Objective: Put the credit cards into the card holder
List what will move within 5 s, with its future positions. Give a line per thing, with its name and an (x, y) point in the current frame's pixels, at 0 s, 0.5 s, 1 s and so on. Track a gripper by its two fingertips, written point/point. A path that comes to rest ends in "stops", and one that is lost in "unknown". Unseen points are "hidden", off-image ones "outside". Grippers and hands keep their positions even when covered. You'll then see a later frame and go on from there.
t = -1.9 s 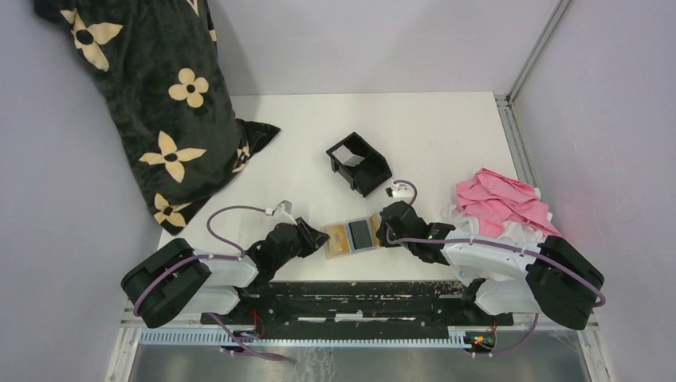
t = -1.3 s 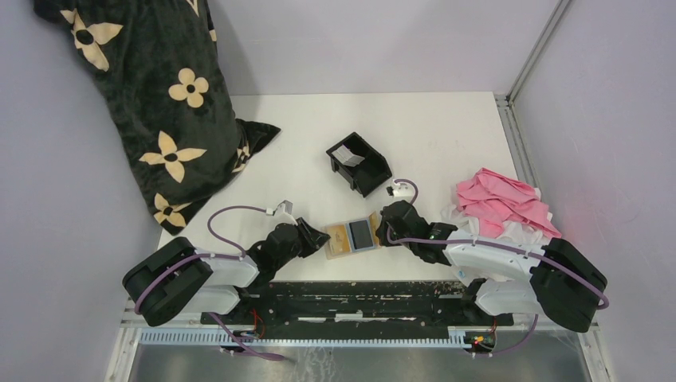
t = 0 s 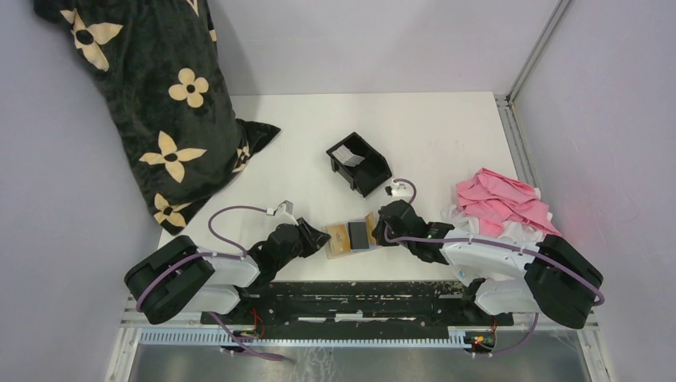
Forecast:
gold credit card: (372, 228) (370, 229) (369, 229) (370, 230) (360, 229) (348, 233) (346, 236) (349, 234) stops
robot's right gripper: (373, 232)/(373, 232) (372, 233)/(372, 233) (371, 233)/(371, 233) (372, 234)/(372, 234) (365, 233)/(365, 233) (351, 236)/(351, 236) (348, 239)/(348, 239) (352, 235)/(352, 235) (357, 235)/(357, 235) stops

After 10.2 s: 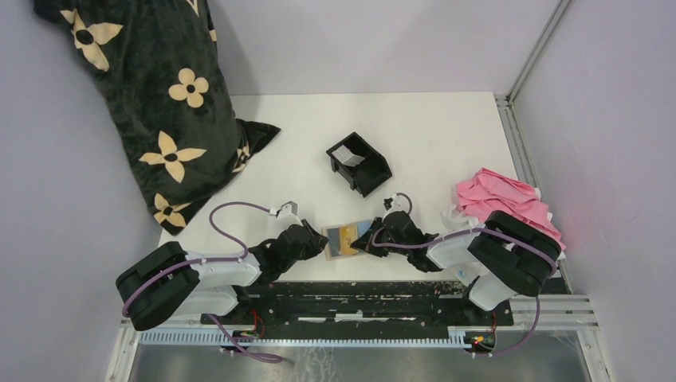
robot's right gripper: (353, 247)/(353, 247) (349, 246)/(351, 246) (346, 246)/(357, 246) (345, 249)/(358, 247) (342, 251)/(358, 247) (340, 252)/(359, 246) (338, 252)/(360, 244) (339, 250)/(360, 242) (339, 250)/(358, 243) (343, 248)/(364, 239) (348, 247)/(369, 237)

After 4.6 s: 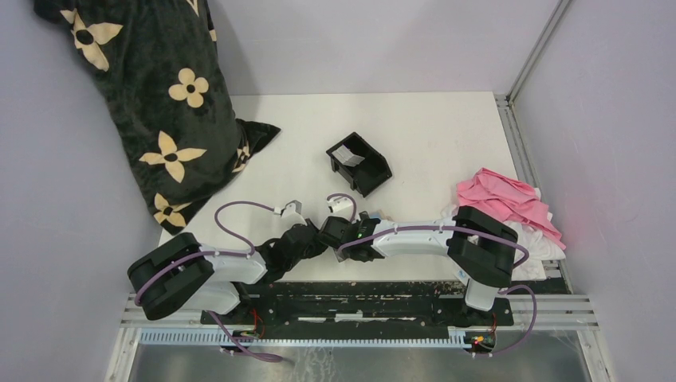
tan card holder with blue sleeves: (360, 236) (363, 235) (370, 232) stops
robot's left gripper: (329, 238)/(330, 237) (328, 239)/(330, 238) (325, 240)/(327, 240) (335, 236)/(336, 236) (345, 229)/(347, 228) (345, 224)/(347, 223) (336, 231)/(338, 230) (341, 235)/(344, 235) stops
robot's right gripper: (345, 247)/(367, 238) (348, 246)/(370, 235) (352, 226)/(376, 214) (355, 187)/(378, 179) (349, 170)/(373, 161) (348, 163)/(370, 155) (375, 183)/(400, 177) (393, 221)/(419, 218) (390, 232)/(415, 231) (384, 223)/(406, 223) (391, 228)/(401, 228)

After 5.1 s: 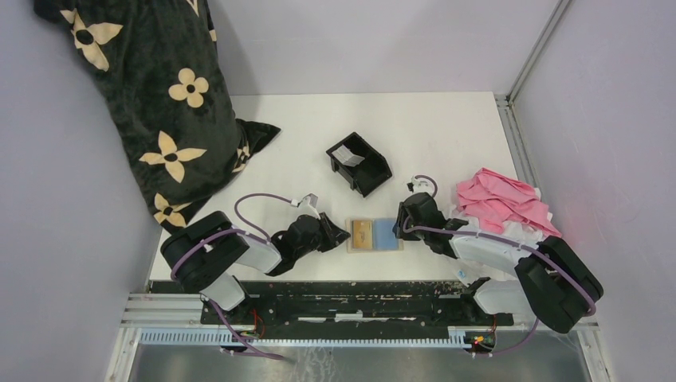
tan card holder with blue sleeves: (374, 234) (371, 236) (368, 237) (365, 238) (363, 240) (362, 241) stops
robot's left gripper: (346, 235)/(349, 234) (343, 238)/(345, 237) (342, 237)/(344, 236) (346, 233)/(348, 232) (352, 232)/(354, 232) (359, 234)/(361, 233) (358, 236)/(363, 234) (356, 236)/(361, 235) (352, 238)/(357, 236) (351, 243)/(356, 241) (351, 252)/(356, 251)
robot's right gripper: (393, 229)/(400, 229) (391, 231)/(395, 231) (387, 231)/(390, 231) (381, 234)/(384, 234) (375, 235)/(378, 235) (372, 236)/(375, 236) stops

